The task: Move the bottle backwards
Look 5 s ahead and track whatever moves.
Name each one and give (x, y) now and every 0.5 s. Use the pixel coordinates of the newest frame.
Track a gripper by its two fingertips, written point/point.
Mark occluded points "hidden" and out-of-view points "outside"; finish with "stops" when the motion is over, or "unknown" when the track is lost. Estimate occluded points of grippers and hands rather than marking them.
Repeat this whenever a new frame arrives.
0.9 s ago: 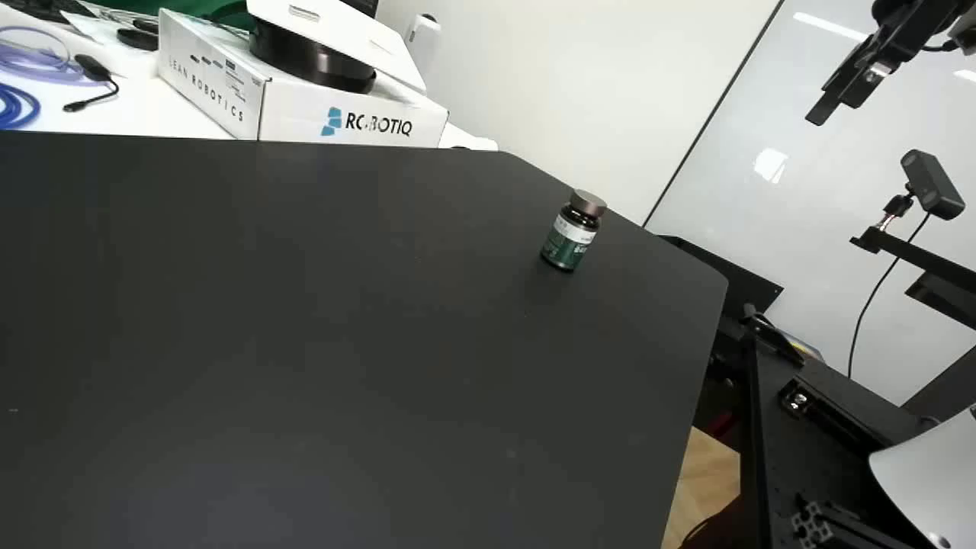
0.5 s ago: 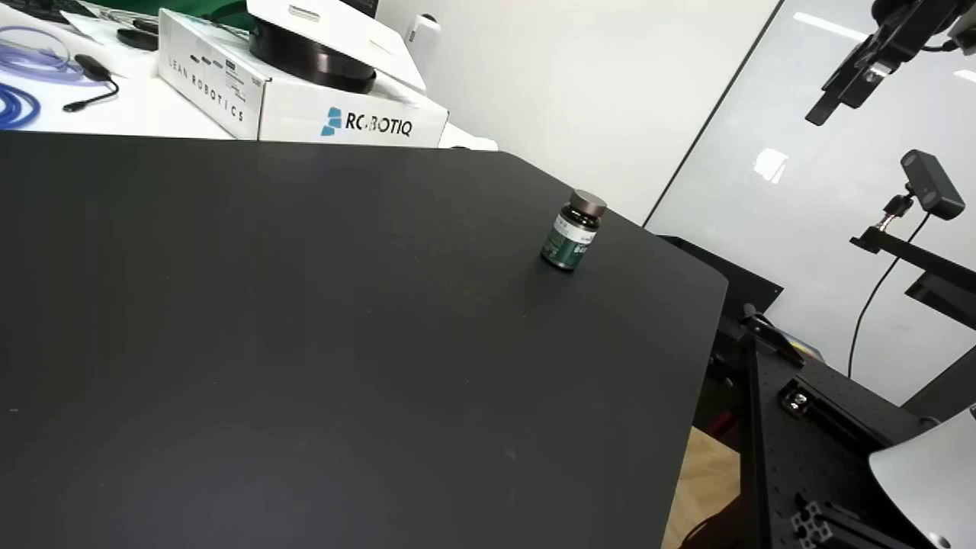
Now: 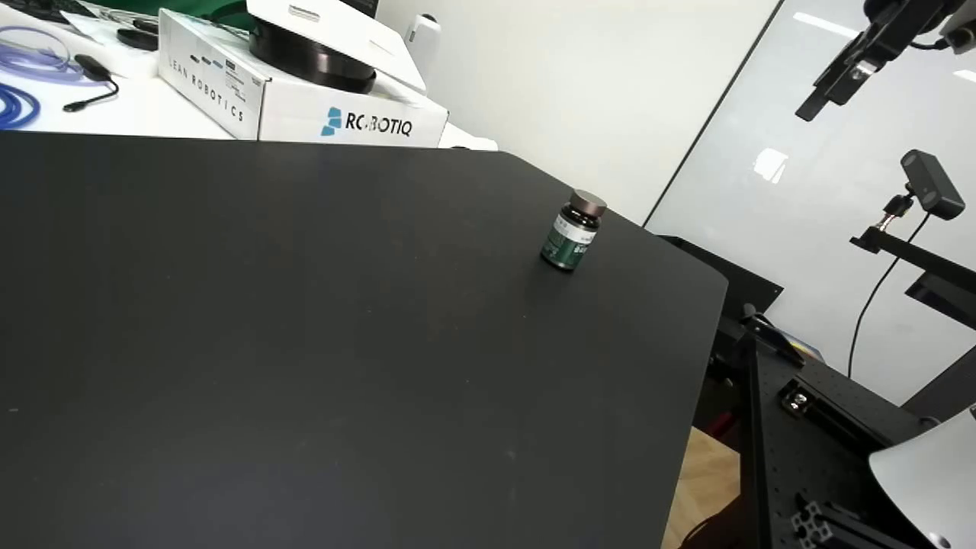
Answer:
small dark bottle with green label: (573, 230) (573, 230) (573, 230) (573, 230) (573, 230) (573, 230) (573, 230) (573, 230) (584, 215) (611, 174) (624, 169)
gripper: (801, 116)/(830, 102) (713, 110)/(724, 105) (632, 133)/(633, 137) (598, 154)/(596, 162) (595, 170)/(591, 179) (593, 185)/(589, 196) (594, 193)/(589, 206) (585, 195)/(581, 204) (594, 181)/(590, 187) (624, 135)/(623, 138) (634, 132)/(634, 136)

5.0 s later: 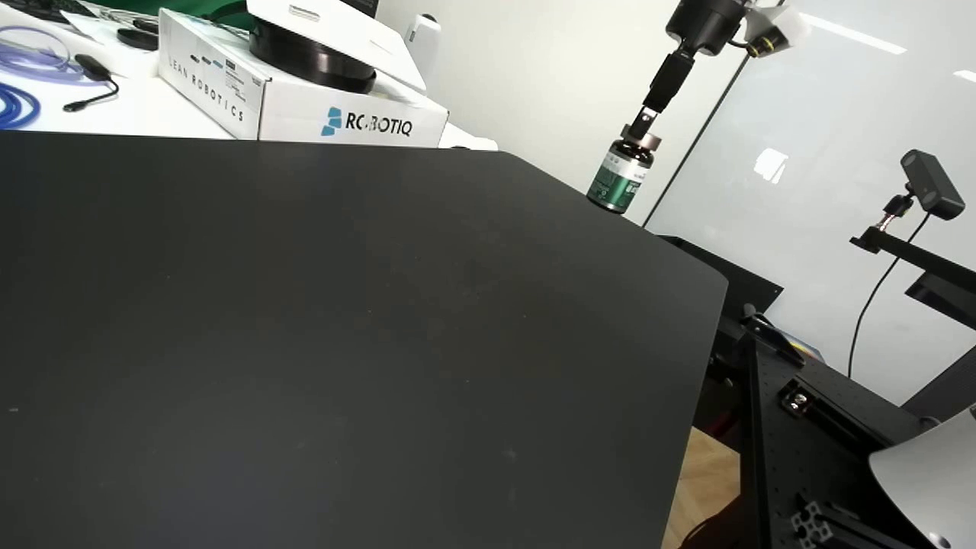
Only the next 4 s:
small dark bottle with green label: (624, 169) (599, 161) (575, 152) (545, 144) (493, 142) (445, 141) (443, 149) (441, 156) (439, 163)
gripper: (634, 132)/(634, 136) (634, 133)/(634, 136) (621, 131)/(619, 134) (551, 106)/(545, 110) (480, 95)/(472, 100) (453, 104)/(446, 110) (449, 125)/(443, 132) (447, 123)/(439, 132) (468, 56)/(459, 61)

